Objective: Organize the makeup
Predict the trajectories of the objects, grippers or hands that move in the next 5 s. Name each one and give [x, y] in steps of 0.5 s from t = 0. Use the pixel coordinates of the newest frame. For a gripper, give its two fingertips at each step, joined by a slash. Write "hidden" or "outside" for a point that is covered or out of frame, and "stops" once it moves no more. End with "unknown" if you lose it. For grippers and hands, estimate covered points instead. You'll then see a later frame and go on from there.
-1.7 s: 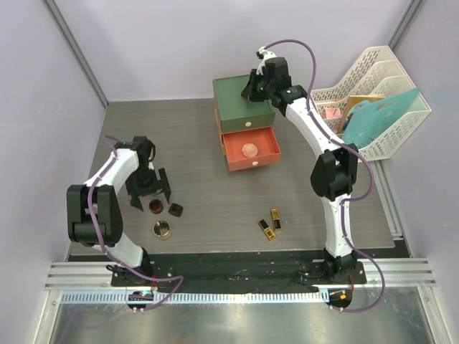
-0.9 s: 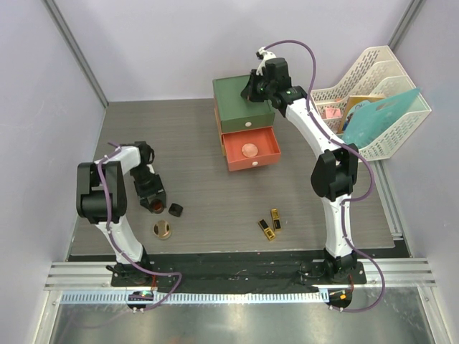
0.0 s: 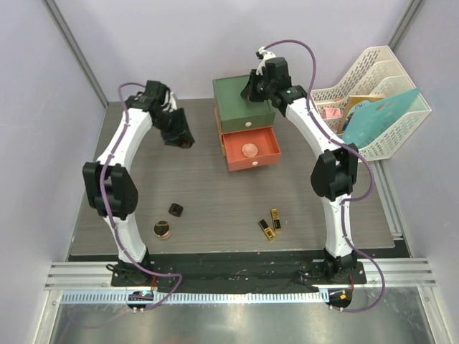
dark red round jar: [186, 143] [232, 137] [249, 147] [255, 153] [256, 153] [256, 153] [256, 153] [256, 153] [256, 153] [257, 153] [263, 154]
small black jar: [176, 210] [176, 210] [176, 210] [176, 210] [176, 210] [176, 210] [177, 207] [185, 184] [203, 161] [230, 143] [232, 151]
robot's left gripper: [184, 145]/[194, 141] [238, 134]/[248, 133] [244, 141]/[257, 140] [234, 140]/[252, 141] [175, 167]/[197, 164] [167, 205]/[190, 203] [171, 215]/[187, 214] [176, 208]/[188, 207] [201, 162]/[213, 161] [233, 142]/[244, 142] [237, 144]/[256, 146]

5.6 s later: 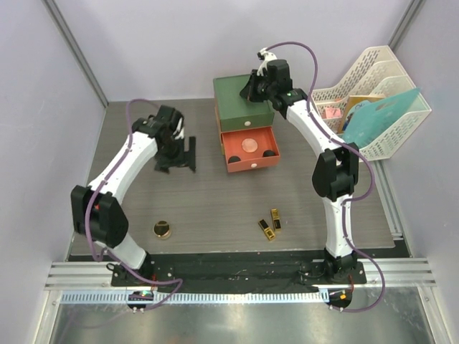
gold round jar: [162, 229] [162, 229] [168, 228] [176, 193] [213, 140] [232, 143] [260, 151] [257, 155] stops
robot's left gripper: [172, 172]/[196, 170] [155, 226]/[180, 220] [163, 238]/[179, 233] [174, 200]/[188, 196] [217, 143]/[229, 140] [235, 148]/[250, 144] [234, 137]/[247, 135] [227, 87]/[227, 87] [234, 100]/[234, 100] stops
robot's right gripper: [241, 96]/[241, 96] [241, 96]/[241, 96] [240, 96]/[240, 96] [240, 96]/[240, 96] [240, 96]/[240, 96] [240, 96]/[240, 96] [240, 96]/[240, 96] [240, 96]/[240, 96] [240, 97]/[240, 97] [251, 110]/[251, 110] [256, 158]/[256, 158]

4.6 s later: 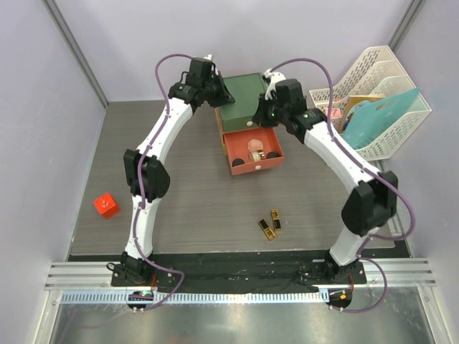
small black jar: [238, 163] [238, 163] [237, 159] [233, 150] hidden hidden hidden hidden hidden hidden hidden
orange drawer: [253, 150] [253, 150] [252, 146] [246, 130] [243, 118] stops
round pink compact: [255, 145] [255, 145] [254, 142] [251, 135] hidden hidden hidden hidden hidden hidden hidden
robot's right gripper: [254, 120]/[254, 120] [258, 169]/[258, 169] [259, 170]/[259, 170] [249, 141]/[249, 141] [245, 132]/[245, 132] [252, 131]/[261, 132] [245, 155]/[253, 163] [247, 150]/[249, 157] [246, 144]/[247, 151] [248, 142]/[249, 148] [247, 143]/[247, 146]

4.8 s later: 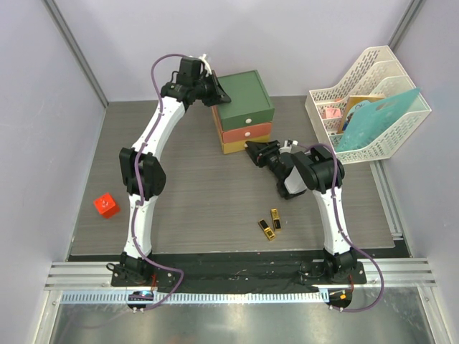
black and gold lipstick: [275, 219] [275, 219] [275, 219] [275, 219] [275, 219] [275, 219] [275, 219] [279, 219] [271, 195] [253, 159] [256, 152]
yellow drawer: [243, 130] [243, 130] [245, 138] [249, 150] [251, 154] stops
robot's right gripper: [248, 142]/[247, 147] [248, 143]/[248, 146] [251, 150]/[251, 153] [257, 164]/[257, 167] [256, 161]/[260, 174] [255, 164]/[273, 168] [266, 209]/[287, 207] [279, 217]/[281, 217] [269, 187]/[273, 186] [249, 151]/[253, 150] [245, 147]/[262, 141]

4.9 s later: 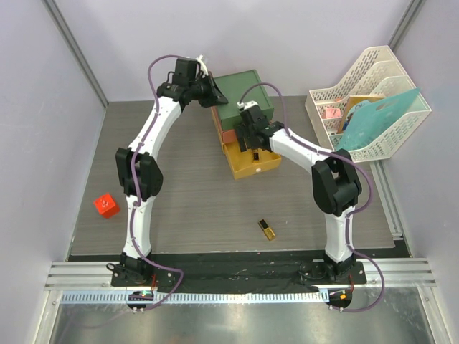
black and gold lipstick: [267, 229] [267, 229] [267, 229] [265, 227] [259, 205] [250, 159] [242, 156] [242, 156] [242, 156] [239, 148] hidden
yellow drawer: [252, 155] [252, 155] [252, 155] [252, 155] [252, 155] [252, 155] [252, 155] [252, 155] [252, 155] [248, 145] [240, 132]
robot's right gripper: [244, 146]/[261, 140] [244, 165]/[261, 156] [254, 216]/[267, 205] [260, 228]/[267, 223] [252, 207]/[257, 204] [244, 149]/[249, 147] [235, 149]/[255, 144] [259, 157]/[259, 157] [253, 177]/[253, 177] [250, 162]/[250, 162] [244, 147]/[244, 147]

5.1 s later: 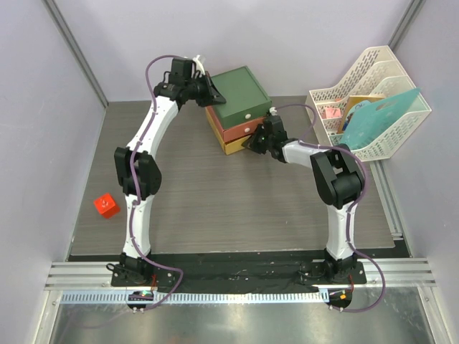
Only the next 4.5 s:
green-topped drawer organizer: [238, 109] [236, 109] [235, 109] [235, 109] [235, 109] [235, 109] [231, 111] [227, 114] stops
orange drawer: [238, 115] [236, 115] [235, 115] [235, 115] [235, 115] [235, 115] [232, 117] [227, 121] stops
yellow drawer: [238, 130] [236, 128] [235, 128] [235, 128] [235, 128] [235, 128] [232, 129] [227, 133] stops
robot's left gripper: [224, 102]/[224, 102] [223, 102]/[223, 102] [207, 105]/[223, 99] [191, 144]/[210, 138] [188, 147]/[207, 141] [186, 148]/[206, 142] [186, 152]/[205, 146] [185, 156]/[205, 150] [180, 164]/[201, 159] [176, 177]/[198, 173]
robot's right gripper: [244, 145]/[244, 145] [241, 145]/[241, 145] [252, 127]/[255, 128] [277, 149]/[277, 149] [284, 115]/[284, 115] [278, 101]/[278, 101] [263, 119]/[263, 119] [251, 126]/[251, 126] [257, 146]/[257, 146] [268, 188]/[275, 187]

